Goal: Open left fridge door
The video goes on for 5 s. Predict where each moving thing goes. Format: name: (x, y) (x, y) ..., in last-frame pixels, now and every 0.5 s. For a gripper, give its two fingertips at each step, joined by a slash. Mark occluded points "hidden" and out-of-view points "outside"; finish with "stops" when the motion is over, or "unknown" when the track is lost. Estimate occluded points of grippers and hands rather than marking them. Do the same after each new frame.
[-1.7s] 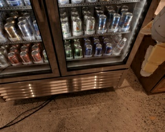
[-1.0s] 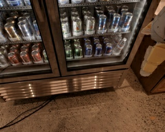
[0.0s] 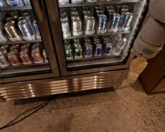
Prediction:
robot gripper with yellow fingers: (131, 50)/(130, 81) (123, 50)/(123, 80) (115, 48)/(117, 76) (112, 43)/(119, 72) (115, 41)/(124, 71) (112, 40)/(122, 71) (101, 40)/(116, 74) (90, 40)/(109, 77) (90, 38)/(103, 76) (92, 35)/(99, 74) (91, 32)/(97, 71)

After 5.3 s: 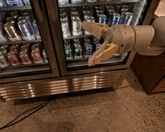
steel-framed glass fridge door: (26, 42) (26, 42) (26, 42) (29, 41) (38, 38) (38, 42) (38, 45) (40, 44) (42, 43) (43, 43) (43, 43)
robot gripper with yellow fingers: (83, 24)/(90, 64) (78, 22)/(83, 60) (64, 16)/(63, 48) (62, 15)/(59, 47) (62, 15)/(59, 47) (61, 16)/(59, 47) (58, 19)/(58, 48) (64, 18)/(59, 46) (70, 17)/(60, 45) (74, 17)/(60, 43) (74, 18)/(57, 40)

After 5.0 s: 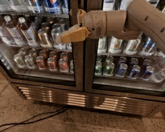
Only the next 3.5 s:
steel-framed glass fridge door: (43, 43) (42, 43) (42, 42) (40, 41) (38, 39) (26, 50) (39, 45) (50, 44)
robot gripper with yellow fingers: (74, 18)/(57, 40) (65, 19)/(56, 34) (55, 20)/(55, 27) (55, 22)/(54, 27) (54, 24)/(54, 26) stops

